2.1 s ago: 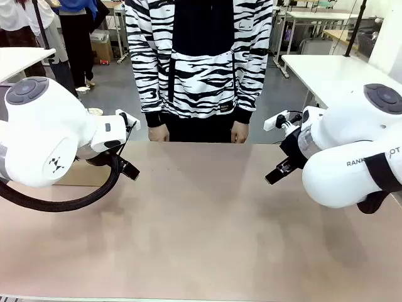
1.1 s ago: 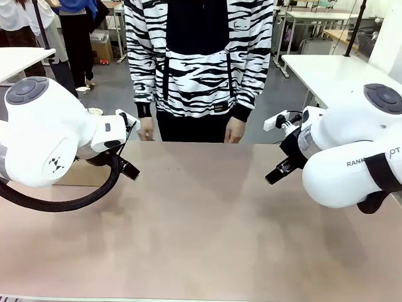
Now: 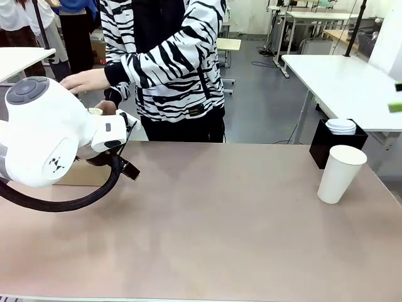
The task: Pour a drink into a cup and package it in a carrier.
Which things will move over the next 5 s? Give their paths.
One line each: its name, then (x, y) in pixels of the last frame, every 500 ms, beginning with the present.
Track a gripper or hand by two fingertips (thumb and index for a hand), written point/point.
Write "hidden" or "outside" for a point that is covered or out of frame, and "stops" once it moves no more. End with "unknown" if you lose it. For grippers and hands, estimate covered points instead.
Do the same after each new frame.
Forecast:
white paper cup: (340, 174) (340, 174) (340, 174) (340, 174) (340, 174) (340, 174) (340, 174) (337, 172) (334, 172) (331, 166) (302, 143)
glass French press: (100, 134) (100, 134) (100, 134) (100, 134) hidden hidden (102, 133) (127, 93) (144, 77) (144, 80) (153, 76)
hand on the left: (95, 108)/(99, 117) (96, 109)/(99, 118) (97, 110)/(100, 118) (98, 111)/(101, 119) (99, 112)/(102, 120) (99, 112)/(102, 119) (100, 111)/(103, 119) (117, 74)/(115, 84) (130, 50)/(130, 65) (131, 53)/(131, 67) (142, 49)/(141, 63)
hand on the right: (71, 92)/(60, 85) (75, 98)/(64, 92) (79, 104)/(68, 98) (83, 110)/(72, 104) (86, 113)/(75, 107) (88, 113)/(77, 107) (90, 113)/(78, 106) (117, 71)/(104, 72) (136, 48)/(126, 48) (137, 52)/(126, 52) (147, 47)/(136, 45)
robot's right gripper: (396, 94)/(389, 112) (396, 102)/(391, 121) (401, 112)/(399, 129) (392, 146)/(392, 164) (366, 165)/(365, 183) (360, 167)/(359, 184) (345, 163)/(344, 178) (330, 164)/(330, 179) (323, 165)/(323, 177) (322, 164)/(323, 177) (293, 134)/(289, 145)

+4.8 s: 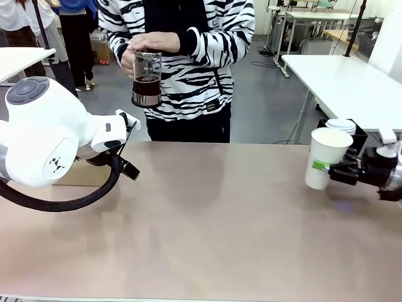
white paper cup: (327, 158) (264, 121) (253, 123) (242, 125) (236, 126) stops
glass French press: (147, 78) (163, 73) (172, 76) (181, 78) (191, 84) (205, 93) (208, 97) (207, 96) (207, 93) (208, 94) (209, 98)
hand on the left: (136, 51)/(134, 65) (151, 47)/(151, 60) (161, 49)/(160, 63) (171, 52)/(169, 65) (184, 58)/(181, 70) (201, 66)/(197, 79) (213, 68)/(207, 81) (218, 69)/(210, 81) (222, 67)/(213, 77) (220, 66)/(212, 77) (209, 70)/(203, 83)
hand on the right: (139, 49)/(128, 48) (158, 43)/(148, 40) (171, 45)/(159, 42) (183, 48)/(171, 44) (195, 53)/(189, 52) (207, 61)/(215, 68) (215, 67)/(227, 78) (217, 68)/(231, 81) (219, 67)/(232, 81) (218, 66)/(232, 79) (212, 64)/(223, 76)
robot's right gripper: (314, 150)/(312, 162) (257, 117)/(252, 125) (233, 117)/(226, 123) (230, 122)/(223, 128) stops

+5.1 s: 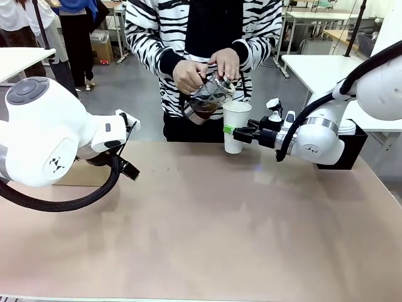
glass French press: (209, 99) (188, 95) (159, 105) (128, 119) (103, 131) stops
white plastic lid: (340, 124) (340, 124) (340, 124) (340, 124) (340, 124) (340, 124) (340, 124) (340, 124) (341, 124) (343, 124) (302, 117)
hand on the left: (205, 72)/(200, 85) (179, 71)/(177, 85) (154, 82)/(153, 94) (128, 95)/(129, 106) (108, 106)/(109, 116) (109, 108)/(111, 119) (116, 117)/(119, 129) (141, 132)/(138, 140) (165, 135)/(162, 142) (189, 130)/(188, 138) (203, 138)/(203, 144)
hand on the right: (210, 63)/(220, 75) (190, 62)/(185, 66) (161, 75)/(151, 76) (130, 92)/(116, 92) (104, 106)/(89, 104) (118, 109)/(105, 107) (186, 110)/(188, 118) (243, 108)/(250, 115) (296, 115)/(305, 120) (344, 127)/(356, 129) (299, 120)/(310, 124)

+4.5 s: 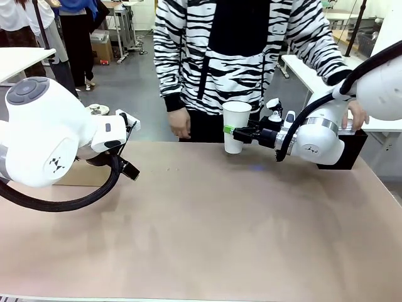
white plastic lid: (343, 124) (302, 117) (261, 110) (237, 106) (237, 108) (237, 107) (237, 107) (237, 107) (237, 107) (238, 104) (241, 98)
hand on the left: (189, 130)/(188, 138) (203, 138)/(203, 144) (217, 145)/(219, 151) (225, 148)/(228, 154) (225, 147)/(227, 154) (224, 147)/(227, 154) (209, 145)/(211, 153) (176, 140)/(170, 146) (153, 144)/(147, 151) (133, 132)/(131, 140) (96, 102)/(104, 113)
hand on the right: (344, 127)/(356, 129) (299, 120)/(310, 124) (254, 112)/(265, 119) (226, 109)/(238, 116) (224, 112)/(238, 117) (226, 106)/(243, 113) (234, 103)/(250, 112) (249, 121)/(252, 128) (245, 122)/(248, 129) (244, 127)/(246, 134) (246, 138)/(247, 144)

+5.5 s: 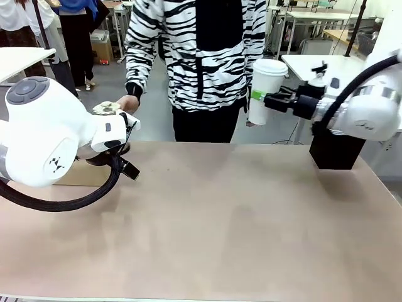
white paper cup: (266, 93) (281, 90) (286, 85) (292, 81) (296, 77) stops
glass French press: (112, 128) (210, 108) hidden hidden (356, 53) (362, 57) (364, 60) (363, 63) (361, 68) hidden hidden
white plastic lid: (271, 67) (288, 60) (294, 53) (300, 47) (305, 42) stops
hand on the left: (117, 104)/(120, 113) (208, 86)/(206, 99) (256, 72)/(255, 85) (305, 59)/(305, 70) (347, 45)/(347, 55) (352, 46)/(353, 57) (357, 52)/(354, 62) (354, 54)/(351, 65) (317, 60)/(313, 71) (238, 71)/(235, 80) (186, 75)/(183, 83)
hand on the right: (247, 121)/(248, 126) (236, 101)/(234, 108) outside outside outside outside outside outside outside (271, 74)/(269, 80) (236, 75)/(234, 82)
robot's left gripper: (136, 178)/(115, 163) (136, 178)/(115, 163) (136, 178)/(115, 163) (136, 178)/(115, 163) (136, 178)/(115, 163) (134, 148)/(110, 135) (96, 97)/(62, 91) (78, 113)/(44, 112) (79, 117)/(45, 116) (66, 122)/(55, 123) (64, 121)/(58, 121)
robot's right gripper: (260, 87)/(253, 92) (272, 82)/(268, 89) (283, 66)/(280, 73) (281, 71)/(279, 77) stops

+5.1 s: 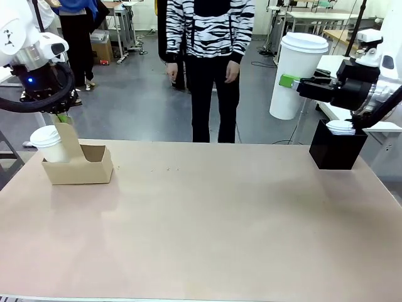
white paper cup: (296, 77) (296, 77) (296, 77) (296, 77) (296, 77) (296, 77) (296, 77) (287, 80) (264, 87) (254, 95) (243, 103)
white plastic lid: (305, 42) (305, 42) (305, 42) (305, 42) (305, 42) (305, 42) (305, 42) (295, 46) (271, 55) (259, 64) (247, 73)
brown cardboard cup carrier: (77, 158) (79, 159) (90, 147) (141, 142) (177, 166) (198, 180) stops
white paper cup with lid: (55, 152) (57, 152) (65, 139) (118, 133) (157, 158) (180, 173) stops
hand on the left: (177, 75)/(174, 83) (180, 78)/(178, 84) (169, 91)/(168, 98) (165, 106)/(165, 113) (157, 125)/(154, 132) (160, 136)/(156, 144) (169, 138)/(165, 146) (166, 142)/(162, 148) (165, 142)/(160, 148) (174, 141)/(169, 148) (183, 141)/(178, 148)
hand on the right: (227, 75)/(225, 82) (228, 86)/(229, 93) (232, 103)/(231, 110) (234, 109)/(233, 116) (232, 121)/(230, 128) (240, 133)/(240, 140) (254, 140)/(256, 146) (251, 139)/(252, 145) (249, 140)/(251, 147) (255, 141)/(257, 147) (261, 142)/(263, 148)
robot's left gripper: (64, 121)/(61, 121) (65, 121)/(65, 121) (75, 107)/(74, 107) (136, 99)/(135, 99) (192, 135)/(191, 135) (197, 143)/(197, 143) (204, 143)/(193, 142) (202, 128)/(183, 127) (167, 91)/(130, 89) (77, 116)/(54, 105) (79, 119)/(57, 106)
robot's right gripper: (281, 71)/(279, 77) (281, 71)/(279, 77) (281, 71)/(279, 77) (281, 71)/(279, 77) (281, 71)/(279, 78) (281, 71)/(279, 78) (281, 71)/(279, 78) (281, 71)/(279, 78) (251, 81)/(253, 87) (227, 96)/(235, 105) (227, 97)/(235, 106)

